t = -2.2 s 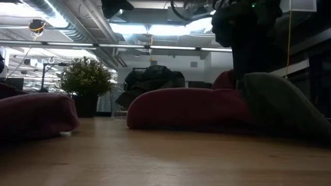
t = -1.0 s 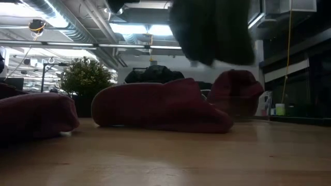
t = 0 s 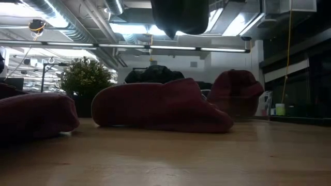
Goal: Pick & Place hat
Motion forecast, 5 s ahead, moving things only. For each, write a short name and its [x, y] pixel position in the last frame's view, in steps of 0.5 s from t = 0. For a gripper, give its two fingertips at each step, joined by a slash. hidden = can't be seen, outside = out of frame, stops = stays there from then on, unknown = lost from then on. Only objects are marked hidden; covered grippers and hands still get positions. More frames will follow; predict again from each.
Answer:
dark green cap: [180, 9] [182, 8] [176, 7] [163, 11] [158, 17] [162, 18] [160, 17] [165, 17] [184, 20] [195, 10] [195, 8]
robot's right gripper: outside outside outside outside outside/[190, 3] outside/[176, 9] [163, 12]/[166, 18] [169, 17]/[169, 18] [192, 11]/[191, 11] outside outside

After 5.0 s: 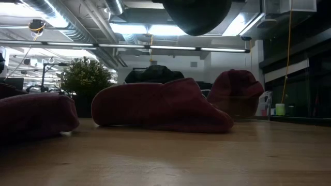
dark green cap: [195, 8] [193, 9] [192, 11] [190, 9] [193, 10] [199, 15] [147, 35] [162, 34] [150, 43] [148, 55] [146, 59]
robot's left gripper: outside outside outside outside outside outside [161, 12]/[161, 12] [154, 12]/[154, 12] [147, 27]/[147, 27] [149, 51]/[149, 51] [145, 56]/[145, 56]
robot's right gripper: outside outside outside outside outside outside [201, 8]/[200, 12] [210, 20]/[210, 22] [203, 17]/[203, 20] [202, 18]/[203, 20] [200, 18]/[200, 20]

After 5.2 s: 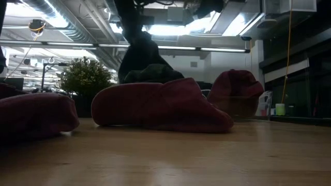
dark green cap: [145, 60] [143, 58] [144, 58] [145, 58] [145, 58] [145, 58] [146, 56] [147, 54] [149, 53] [150, 51] [148, 50]
robot's left gripper: [138, 52]/[138, 52] [133, 50]/[133, 50] [151, 58]/[151, 58] [151, 53]/[151, 53] [150, 48]/[150, 48] [150, 48]/[150, 48] [148, 46]/[148, 46] [149, 45]/[149, 45] [151, 44]/[151, 44] [153, 43]/[153, 43] [145, 25]/[147, 23]
robot's right gripper: [199, 17]/[200, 19] [196, 16]/[196, 18] [194, 15]/[194, 17] [182, 7]/[183, 10] [170, 36]/[175, 41] [158, 49]/[162, 50] [167, 50]/[169, 51] [164, 43]/[168, 44] [160, 52]/[164, 52] [166, 53]/[167, 53] [166, 53]/[166, 53]

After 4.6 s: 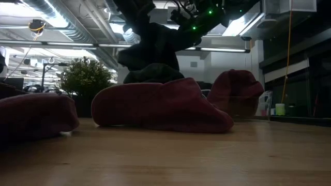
dark green cap: [150, 51] [148, 50] [145, 40] [142, 29] [140, 24] [142, 28] [144, 37] [150, 42] [150, 47] [150, 51] [152, 52]
robot's left gripper: [151, 41]/[152, 41] [143, 18]/[145, 16] [135, 11]/[136, 10] [134, 13]/[134, 13] [136, 12]/[136, 12] [136, 12]/[136, 12] [141, 23]/[141, 23] [148, 27]/[148, 27] [151, 40]/[151, 40] stops
robot's right gripper: [166, 53]/[167, 53] [165, 52]/[165, 52] [166, 39]/[166, 39] [161, 31]/[161, 31] [159, 26]/[159, 26] [160, 23]/[163, 26] [176, 16]/[182, 22] [180, 20]/[186, 26] stops

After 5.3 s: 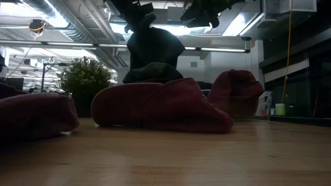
dark green cap: [154, 53] [152, 57] [156, 64] [157, 69] [160, 71] stops
robot's left gripper: [151, 43]/[151, 43] [152, 48]/[152, 48] [152, 60]/[152, 60] [154, 67]/[154, 67] [163, 74]/[163, 74] [156, 76]/[156, 75] [152, 70]/[154, 65] [153, 54]/[155, 48] [151, 67]/[152, 62] [147, 60]/[149, 55] [133, 32]/[130, 25]
robot's right gripper: [181, 21]/[187, 28] [181, 21]/[186, 28] [181, 22]/[187, 28] [181, 23]/[187, 29] [182, 24]/[188, 30] [182, 24]/[188, 30] [184, 28]/[189, 33] [184, 28]/[190, 34] [185, 30]/[191, 36] [186, 31]/[191, 37] [188, 25]/[190, 34]

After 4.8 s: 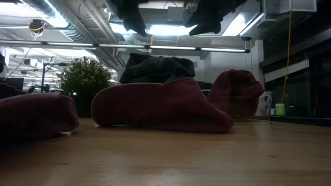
dark green cap: [160, 70] [160, 70] [159, 70] [157, 71] [152, 72] stops
maroon cap: [31, 115] [31, 115] [31, 115] [31, 115] [31, 115] [31, 115] [31, 115] [31, 115] [28, 111] [35, 111] [76, 65]
robot's left gripper: [145, 36]/[144, 30] [123, 40]/[118, 33] [111, 34]/[105, 25] [93, 20]/[86, 9] [78, 18]/[69, 6] [40, 32]/[29, 16] outside outside outside [13, 107]/[12, 107] [84, 39]/[84, 39]
robot's right gripper: [186, 28]/[189, 35] [200, 28]/[197, 36] [195, 77]/[194, 79] [177, 92]/[177, 92] [170, 82]/[171, 82] [164, 44]/[165, 46] [162, 28]/[163, 31] [163, 23]/[164, 26] [173, 32]/[174, 34] [175, 30]/[176, 33] [163, 23]/[164, 27]

